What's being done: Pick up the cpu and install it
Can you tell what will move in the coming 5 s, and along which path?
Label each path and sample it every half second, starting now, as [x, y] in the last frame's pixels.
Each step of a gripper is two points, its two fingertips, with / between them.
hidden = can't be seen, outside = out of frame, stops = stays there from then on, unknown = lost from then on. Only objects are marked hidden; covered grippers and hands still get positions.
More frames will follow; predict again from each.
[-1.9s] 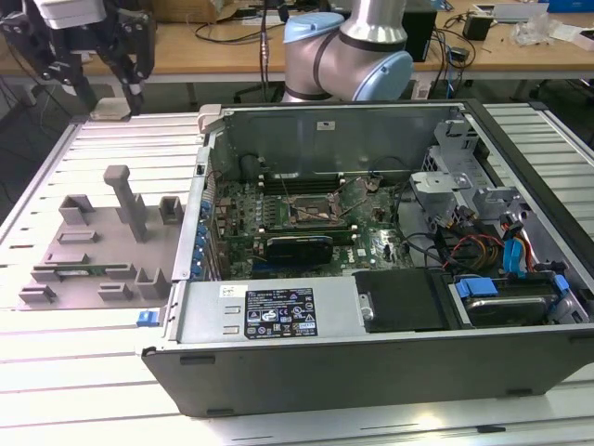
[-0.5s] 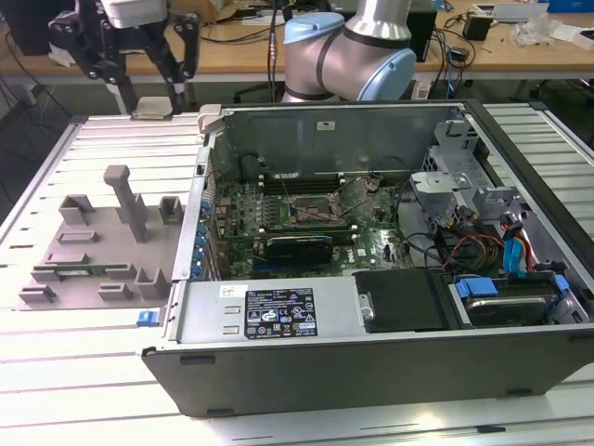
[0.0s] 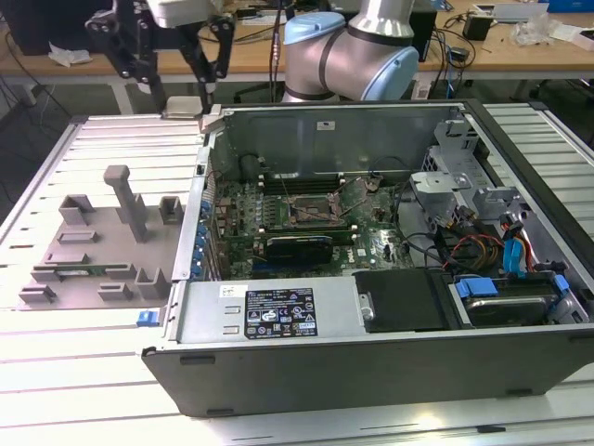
silver square CPU: [183, 108] [203, 107] [226, 107] [245, 107] [247, 107] [253, 111] [265, 119] [277, 127] [289, 134] [297, 141] [303, 150]
gripper: [206, 119]/[167, 119] [226, 119]/[187, 119] [248, 119]/[209, 119] [268, 119]/[229, 118] [268, 119]/[229, 118] [274, 122]/[236, 122] [281, 129]/[244, 128] [291, 135]/[254, 135] [308, 144]/[271, 144] [316, 151]/[281, 151] [324, 161]/[290, 161]

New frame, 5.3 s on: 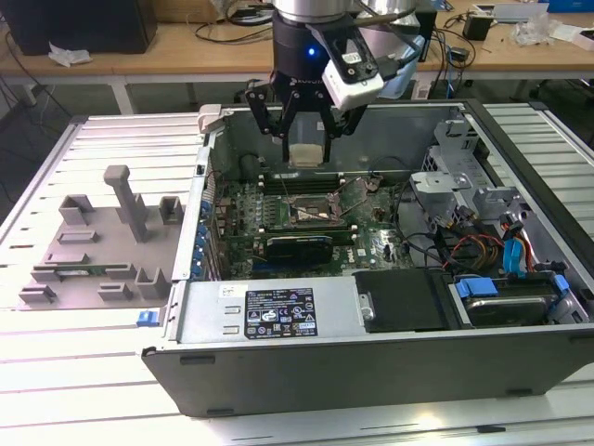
silver square CPU: [305, 155] [305, 159] [306, 165] [309, 172] [311, 177] [314, 182] [316, 185] stops
gripper: [324, 164]/[290, 164] [323, 167]/[290, 167] [323, 172]/[290, 172] [325, 180]/[294, 180] [328, 184]/[297, 184] [330, 189]/[300, 189] [331, 191]/[301, 191] [331, 193]/[302, 193] stops

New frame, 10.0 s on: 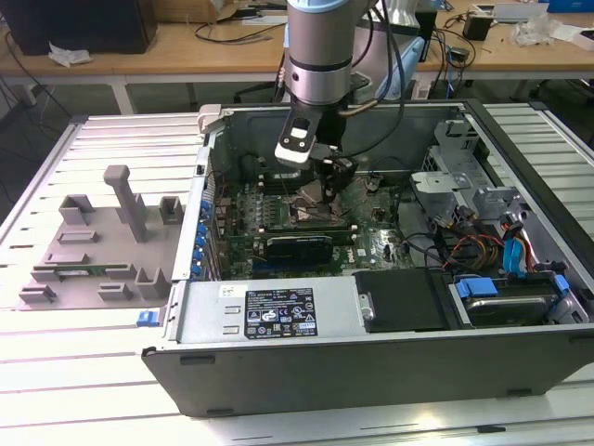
gripper: [326, 204]/[309, 189] [325, 206]/[310, 189] [324, 206]/[312, 189] [323, 207]/[313, 189] [321, 208]/[315, 189] [320, 209]/[317, 190] [320, 210]/[317, 190] [321, 211]/[316, 192] [320, 212]/[316, 192] stops

